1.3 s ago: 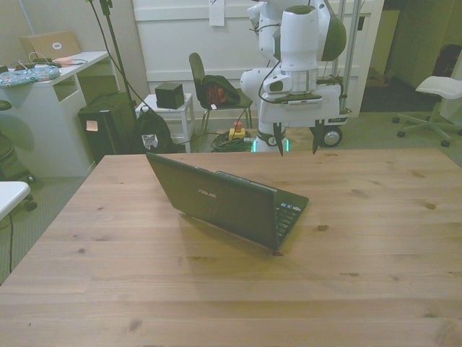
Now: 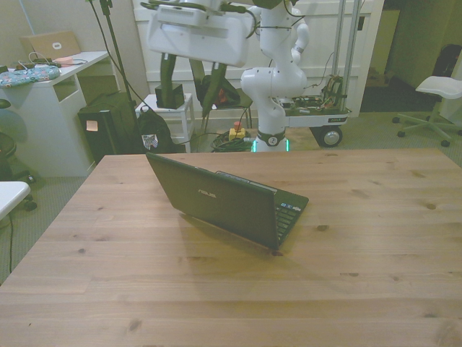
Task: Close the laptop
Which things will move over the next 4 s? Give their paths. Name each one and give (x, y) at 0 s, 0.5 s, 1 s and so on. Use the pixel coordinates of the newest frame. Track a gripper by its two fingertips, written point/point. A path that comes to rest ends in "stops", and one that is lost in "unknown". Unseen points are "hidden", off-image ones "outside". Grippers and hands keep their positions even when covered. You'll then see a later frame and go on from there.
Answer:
black ASUS laptop: (227, 202) (227, 202) (227, 202) (227, 202) (227, 202) (227, 201) (228, 200) (238, 190) (244, 202)
robot gripper: (167, 108)/(204, 119) (163, 144)/(199, 153) (159, 179)/(194, 188) (167, 191)/(199, 198) (173, 192)/(193, 197) (184, 185)/(195, 187) (196, 175)/(199, 176) (238, 171)/(240, 171) (263, 190)/(266, 191)

